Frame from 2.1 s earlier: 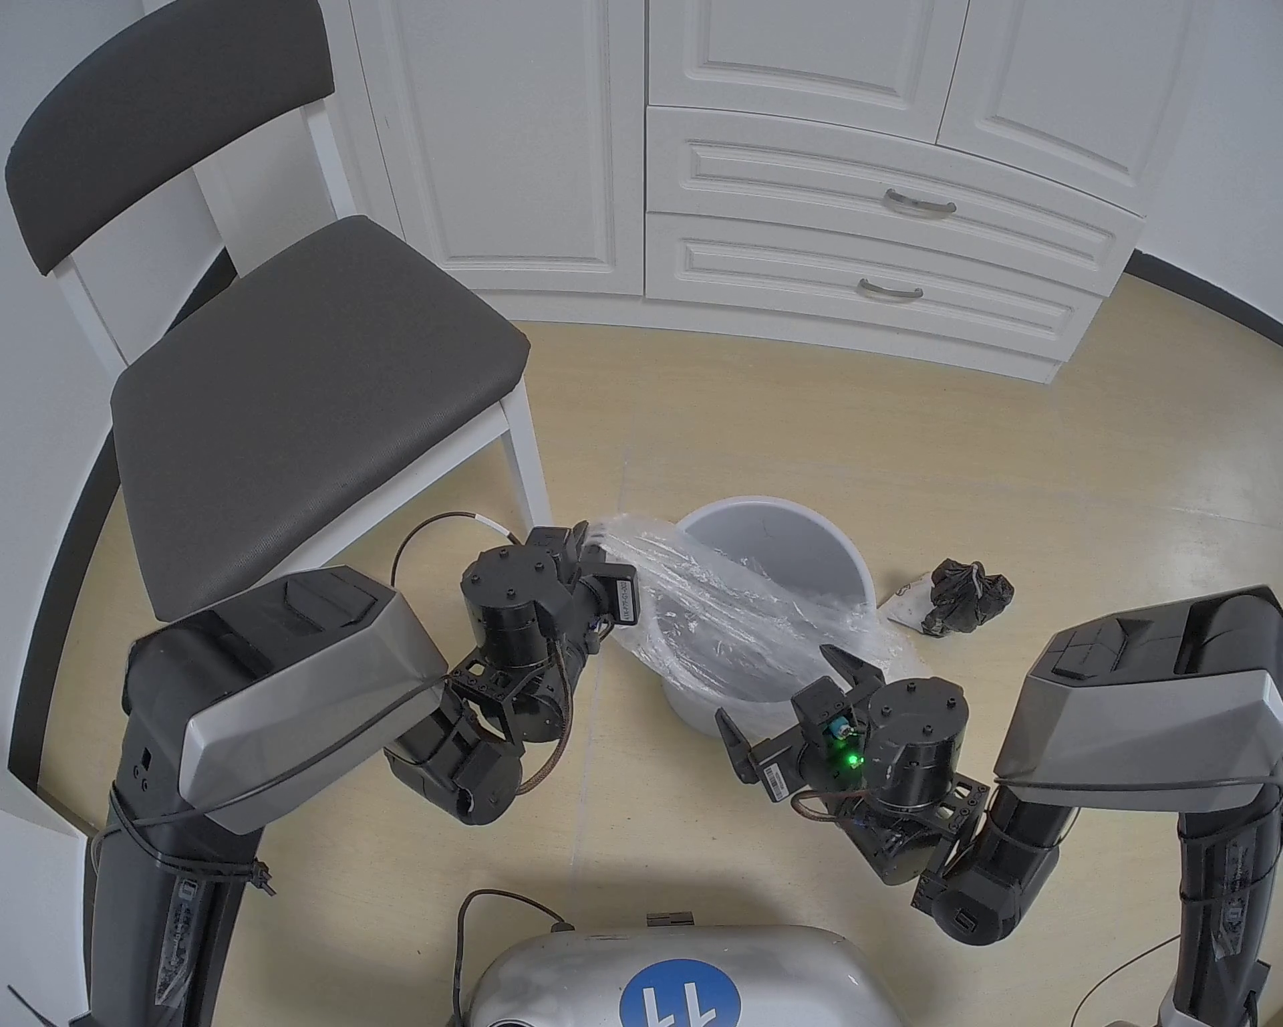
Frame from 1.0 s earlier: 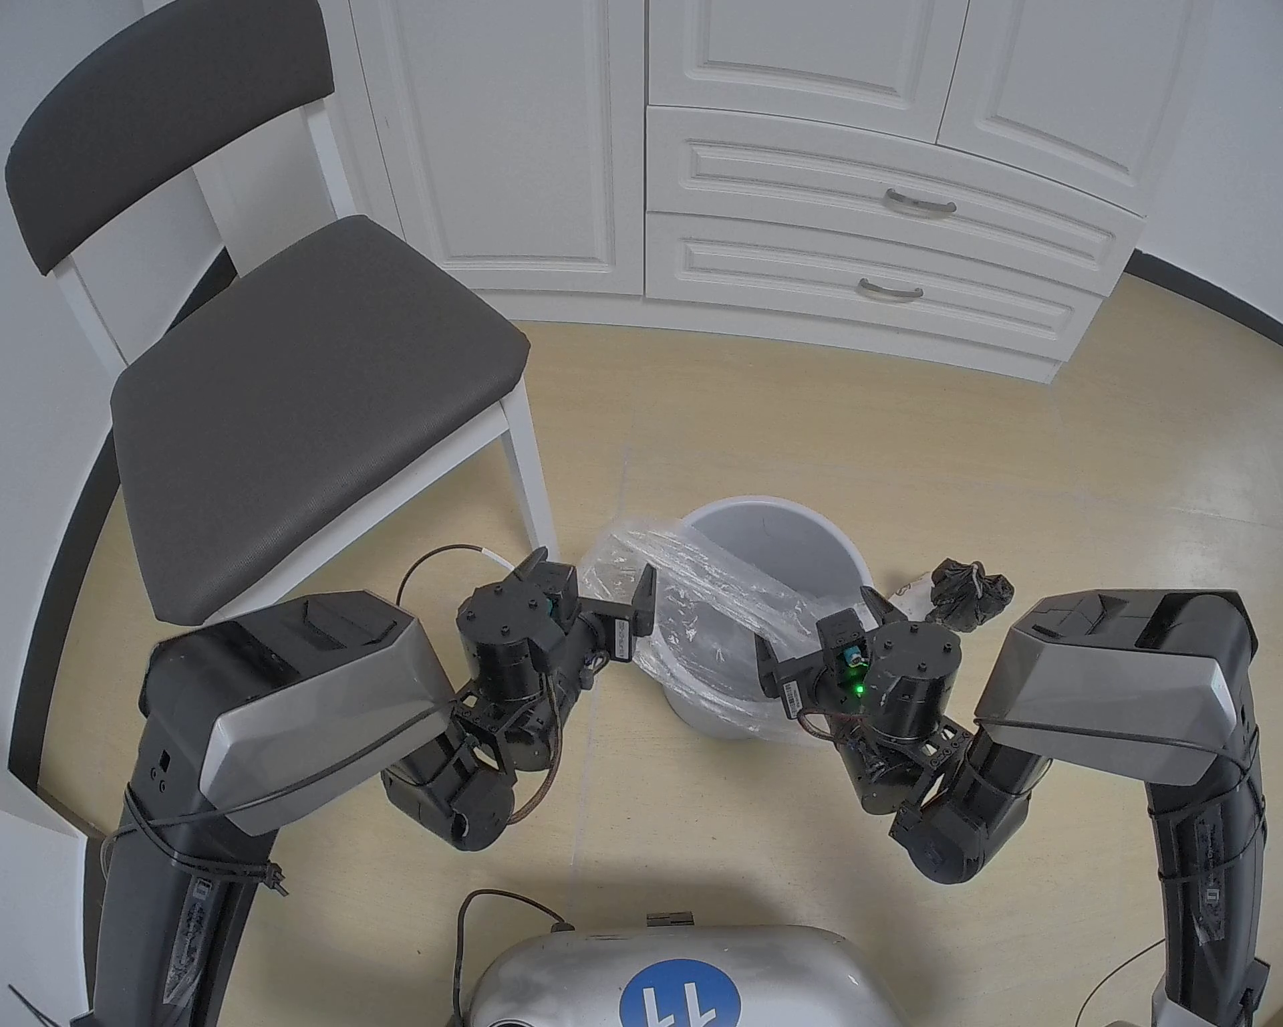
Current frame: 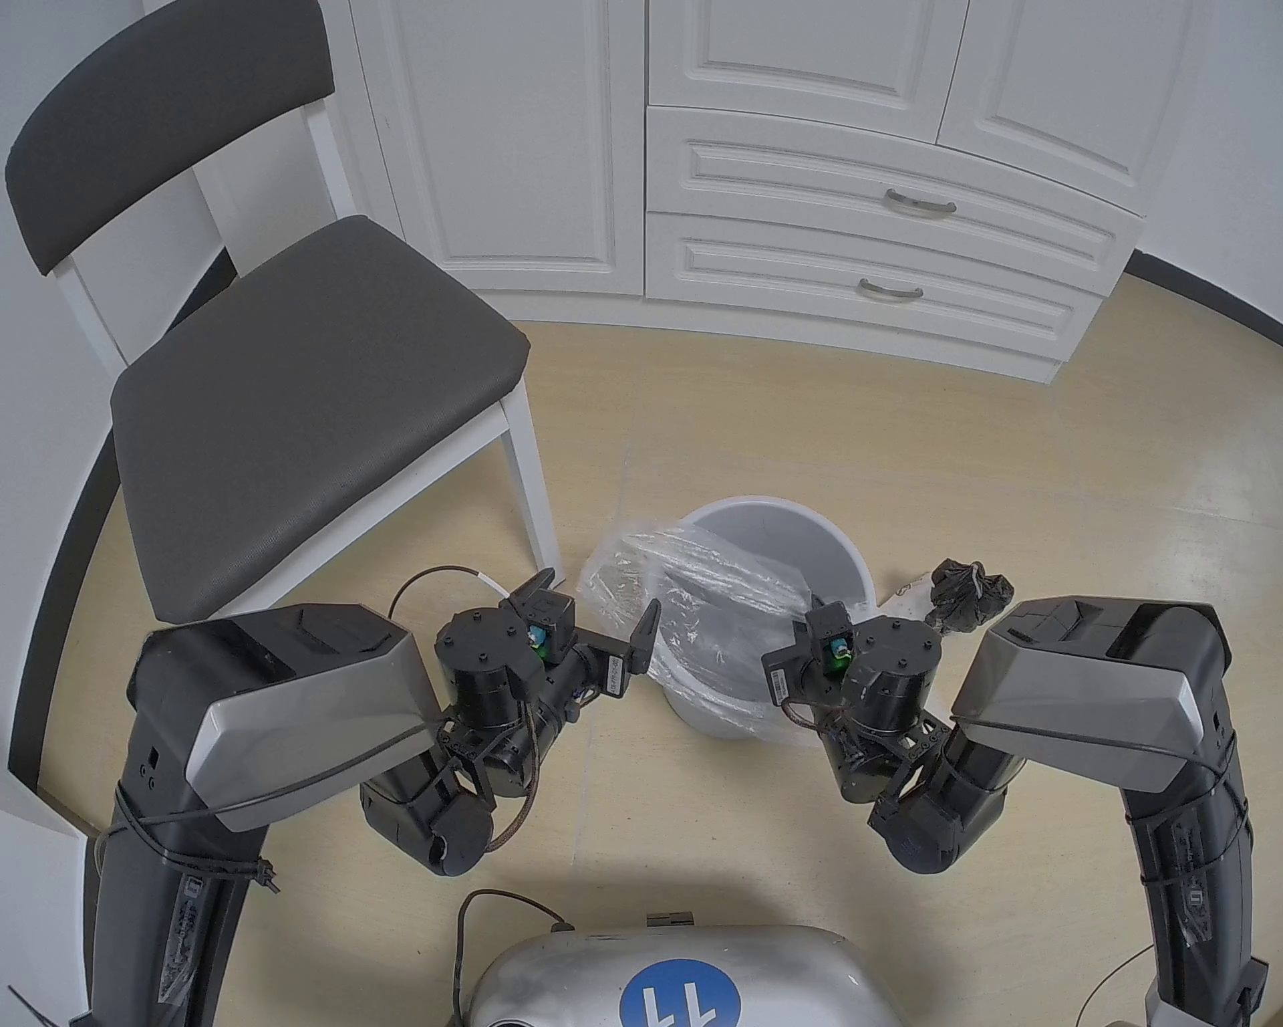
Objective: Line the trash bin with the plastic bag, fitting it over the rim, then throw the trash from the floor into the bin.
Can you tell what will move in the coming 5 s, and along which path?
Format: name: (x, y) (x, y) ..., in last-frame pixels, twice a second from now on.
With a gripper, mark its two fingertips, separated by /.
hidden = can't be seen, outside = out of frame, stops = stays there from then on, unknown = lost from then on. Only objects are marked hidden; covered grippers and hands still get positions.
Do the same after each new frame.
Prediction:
clear plastic bag: (726, 632) (745, 608) (767, 585) (765, 587) (764, 589) (762, 591) (766, 593) (765, 595) (763, 590) stops
robot's left gripper: (550, 577)/(649, 606) (558, 581)/(659, 611) (586, 596)/(686, 629) (593, 598)/(695, 630) (592, 592)/(696, 624) (584, 579)/(689, 609) (523, 527)/(623, 540) (504, 540)/(599, 552) (502, 552)/(594, 563) (541, 537)/(641, 552) (530, 545)/(620, 551)
robot's right gripper: (800, 603)/(812, 600) (819, 488)/(824, 488) (823, 421)/(828, 421) (810, 420)/(830, 423) (768, 448)/(862, 448) (795, 545)/(891, 519) (871, 578)/(956, 546) (871, 554)/(953, 538) (860, 508)/(942, 509) (826, 484)/(909, 494) (838, 469)/(919, 482)

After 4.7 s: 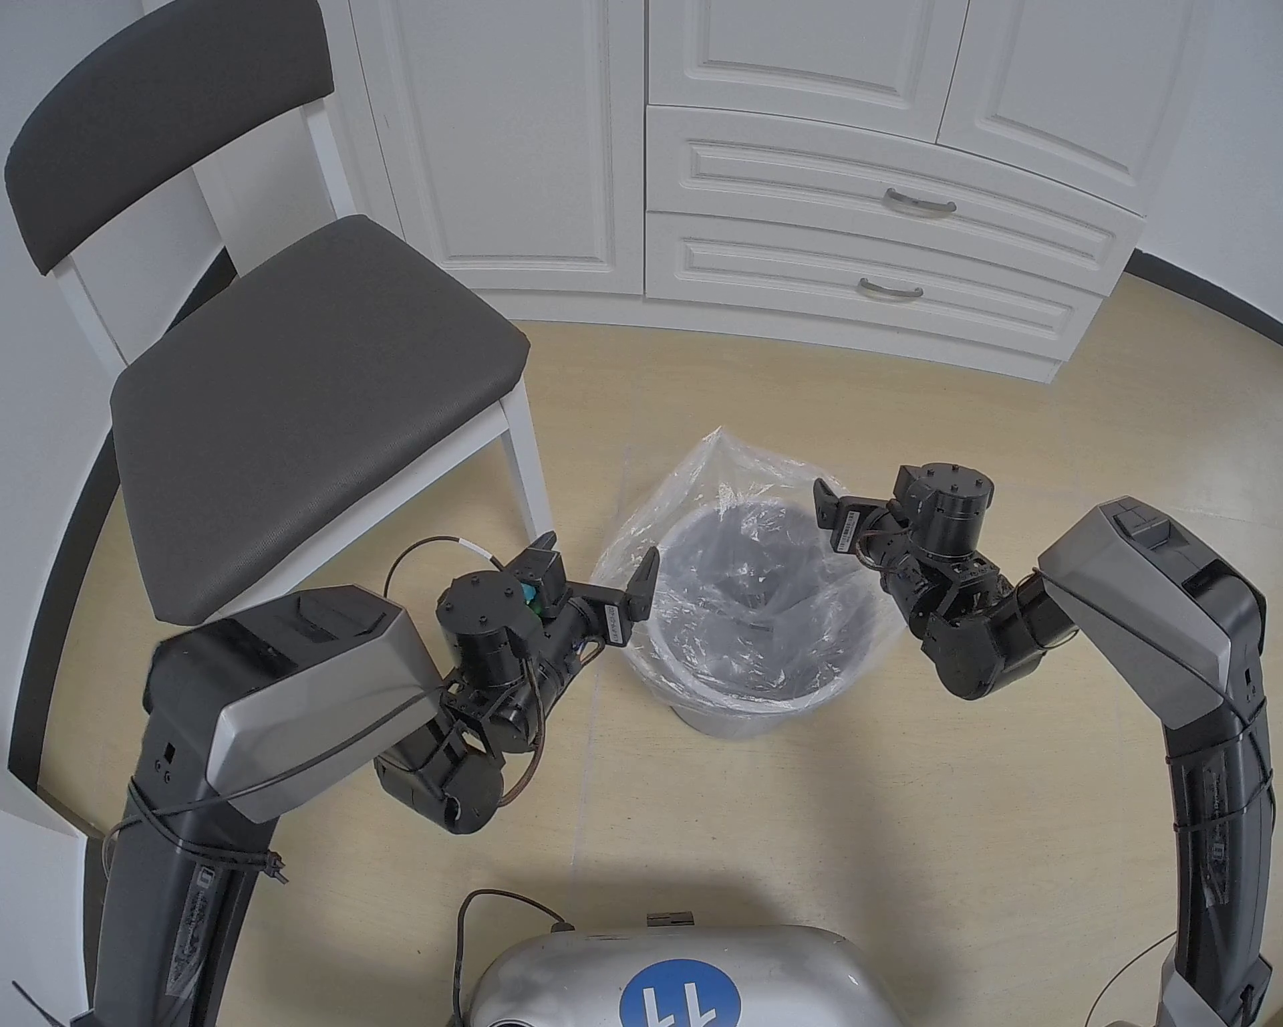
clear plastic bag: (752, 588) (756, 586) (754, 587) (754, 601) (750, 610) (746, 610) (747, 611) (747, 612) (747, 615) (745, 622) (744, 628)
robot's left gripper: (550, 540)/(647, 553) (518, 535)/(608, 536) (513, 528)/(601, 525) (505, 561)/(589, 560) (515, 585)/(600, 587) (499, 568)/(590, 575) (508, 577)/(598, 586) (514, 588)/(603, 597) (523, 627)/(607, 639) (520, 640)/(603, 651) (516, 663)/(601, 689)
robot's right gripper: (823, 484)/(906, 493) (843, 468)/(922, 481) (836, 479)/(910, 495) (840, 493)/(912, 510) (829, 488)/(902, 506) (830, 460)/(910, 477) (891, 537)/(970, 528) (894, 601)/(968, 585) (881, 629)/(952, 615) (869, 656)/(939, 641) (885, 638)/(959, 616)

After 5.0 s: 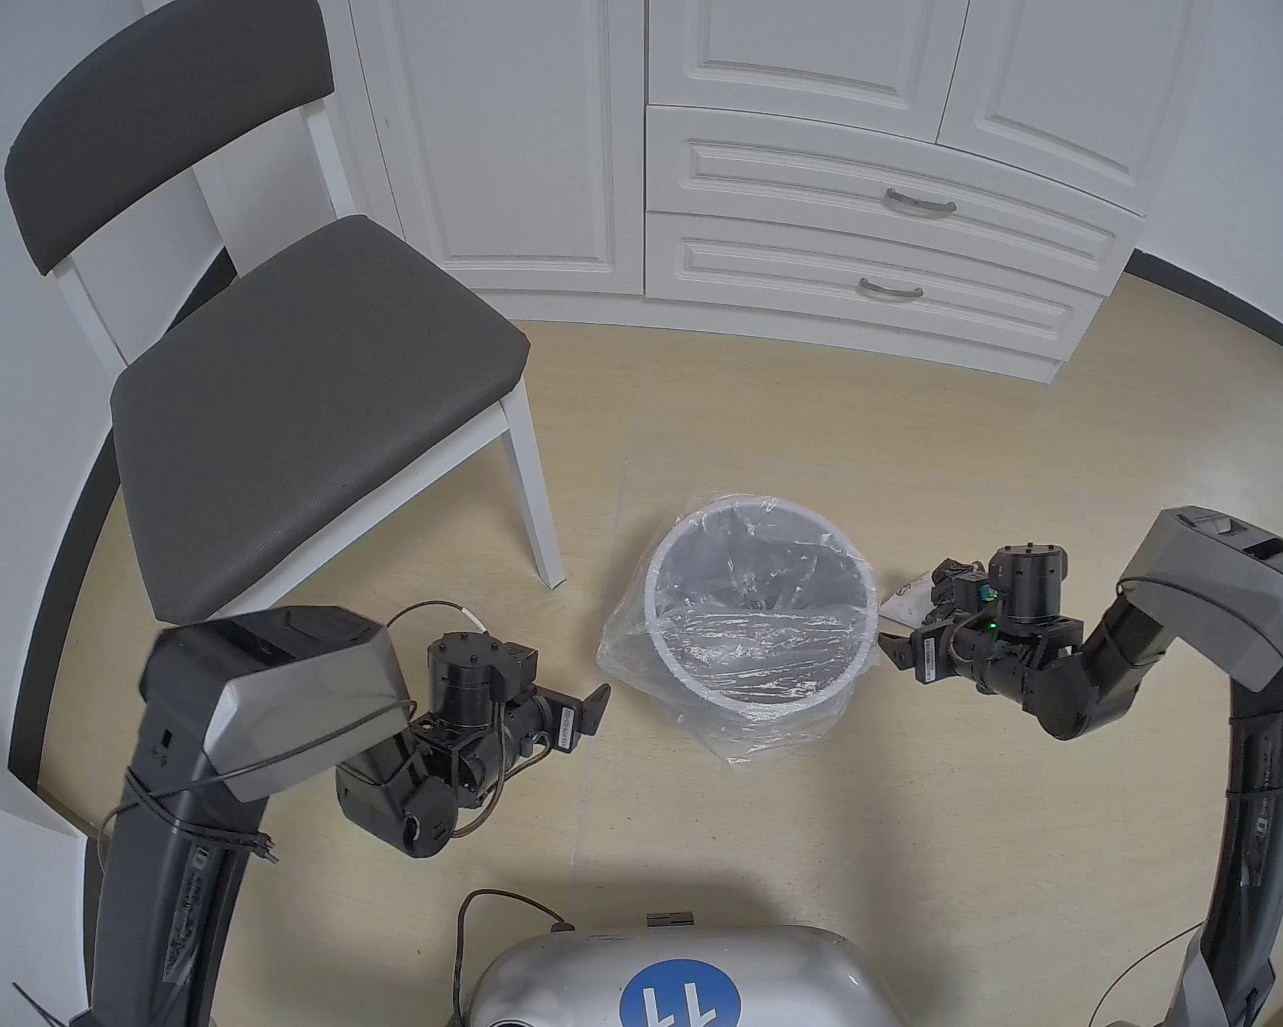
robot's left gripper: (516, 663)/(601, 689) (498, 614)/(589, 652) (461, 525)/(564, 568) (443, 500)/(550, 547) (441, 500)/(548, 547) (443, 504)/(549, 552) (447, 508)/(553, 557) stops
robot's right gripper: (885, 638)/(959, 616) (886, 639)/(959, 587) (788, 640)/(847, 551) (760, 677)/(801, 589) (759, 671)/(797, 593) (778, 637)/(780, 633) (781, 680)/(783, 676) (758, 700)/(760, 694) (737, 697)/(774, 608) (729, 692)/(770, 616) (737, 656)/(781, 598)

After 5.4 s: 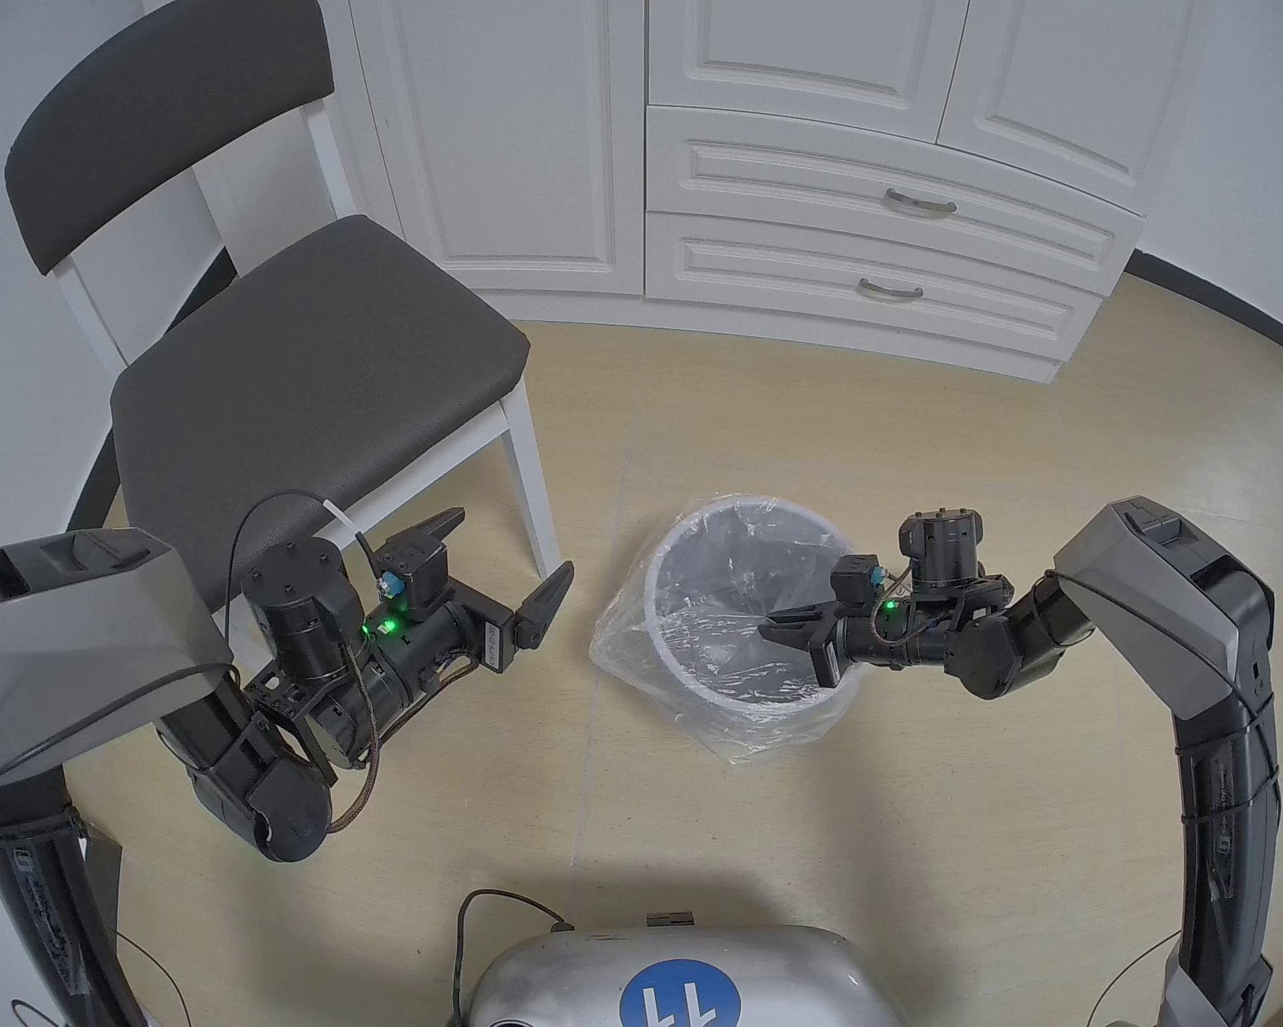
clear plastic bag: (740, 628) (734, 630) (724, 628) (720, 628) (720, 622) (722, 620) (784, 638) (826, 646) (860, 651) stops
pale gray trash bin: (760, 616) (760, 616) (760, 616) (760, 616) (760, 616) (762, 616) (808, 638) (857, 639) (897, 640) stops
robot's left gripper: (459, 518)/(563, 568) (459, 514)/(564, 565) (459, 515)/(564, 565) (460, 515)/(565, 565) (463, 519)/(567, 570) (463, 520)/(567, 570) (464, 520)/(567, 570) (463, 519)/(566, 569) (464, 519)/(567, 569) (467, 523)/(570, 574) (515, 564)/(623, 619)
robot's right gripper: (764, 630)/(770, 622) (757, 676)/(759, 672) (734, 704)/(736, 699) (713, 747)/(714, 742) (695, 753)/(697, 748) (688, 740)/(690, 736) (694, 751)/(696, 747) (695, 732)/(697, 727) (700, 698)/(702, 692) (685, 735)/(727, 641) (757, 670)/(828, 577)

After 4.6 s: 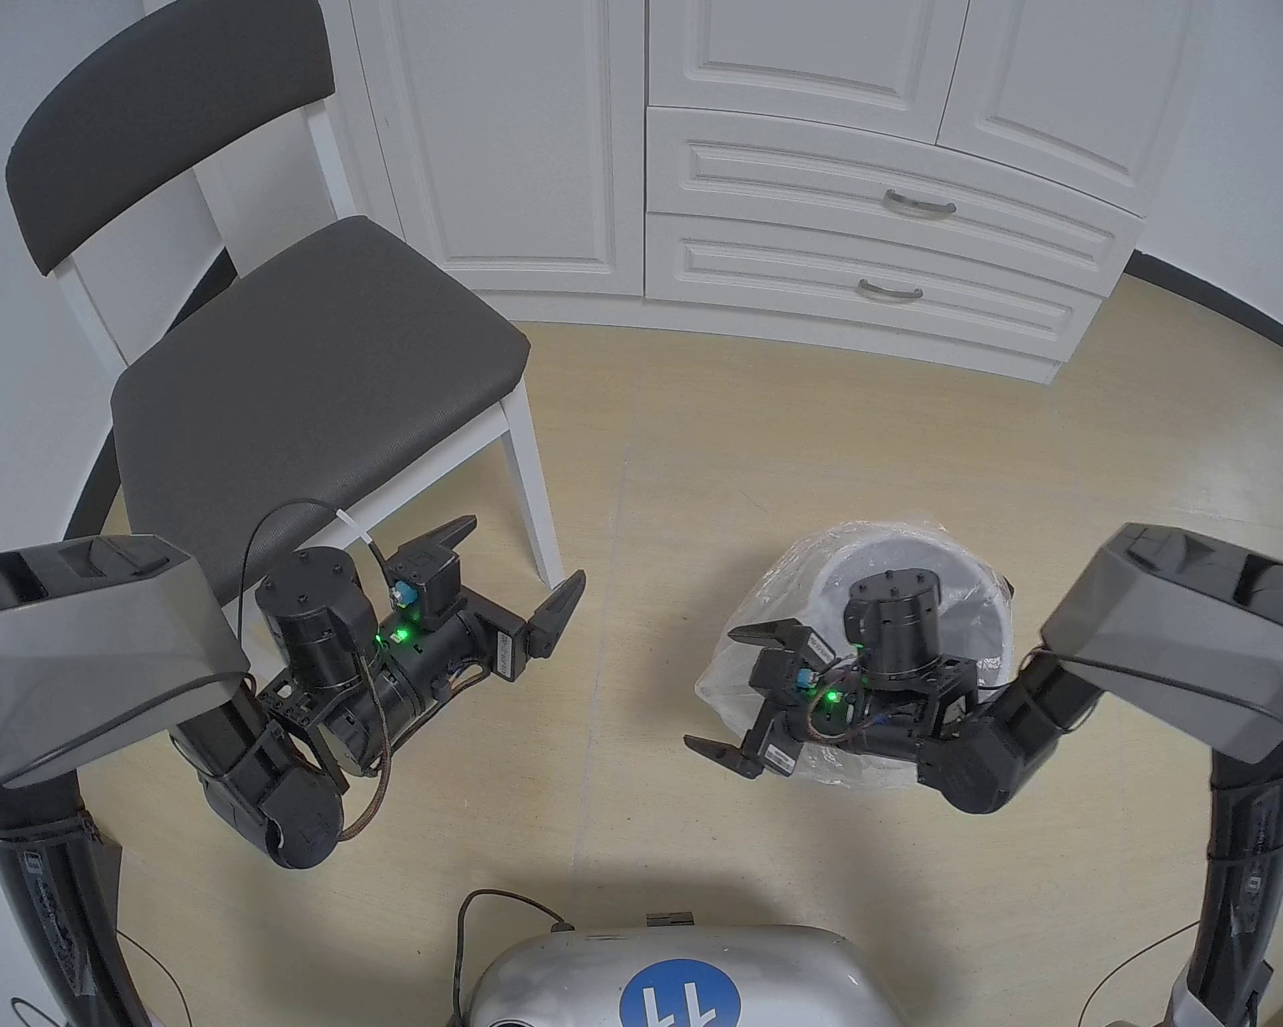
clear plastic bag: (864, 654) (864, 656) (869, 658) (876, 656) (894, 645) (879, 637) (869, 641) stops
robot's left gripper: (472, 526)/(575, 578) (529, 573)/(637, 628) (628, 609)/(724, 653) (675, 638)/(761, 674) (673, 638)/(757, 663) (633, 638)/(721, 658) (575, 630)/(668, 649) (593, 626)/(687, 642) (618, 622)/(714, 634) (616, 613)/(716, 622) (616, 607)/(722, 617)
robot's right gripper: (692, 738)/(734, 639) (791, 640)/(870, 568) (984, 586)/(1050, 574) (1015, 617)/(1075, 609) (1010, 644)/(1069, 637) (999, 599)/(1058, 604) (1025, 592)/(1083, 594) (1036, 634)/(1093, 629) (1013, 660)/(1069, 654) (983, 687)/(1040, 684) (983, 675)/(1041, 673)

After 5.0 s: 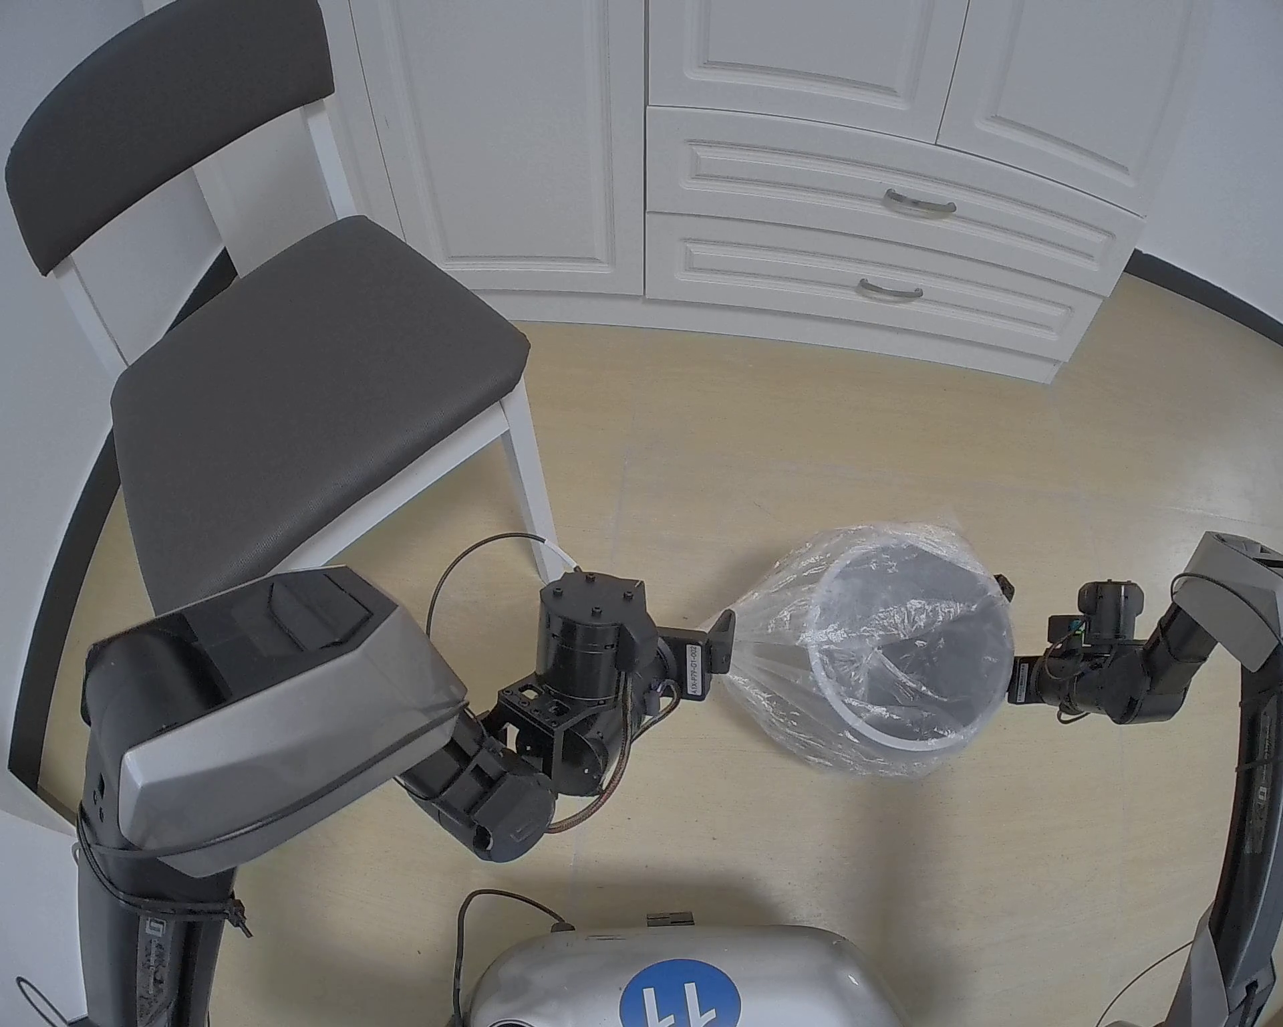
clear plastic bag: (868, 650) (838, 648) (790, 640) (782, 636) (778, 636) (780, 636) (782, 636) (777, 638) (774, 640) (774, 638) (774, 629)
pale gray trash bin: (906, 648) (868, 642) (810, 636) stops
robot's left gripper: (616, 607)/(722, 617) (616, 593)/(724, 601) (613, 589)/(722, 597) (594, 592)/(700, 600) (542, 591)/(634, 592) (560, 591)/(643, 593) (565, 596)/(647, 593) (535, 627)/(623, 627) (530, 614)/(624, 627) (515, 597)/(611, 611) (510, 585)/(606, 598)
robot's right gripper: (983, 675)/(1041, 673) (939, 682)/(1000, 680) (883, 693)/(946, 695) (896, 690)/(960, 687) (948, 641)/(1015, 635) (956, 610)/(1025, 600) (905, 611)/(984, 579) (846, 640)/(924, 574) (786, 659)/(840, 573) (798, 617)/(823, 582) (815, 526)/(819, 522)

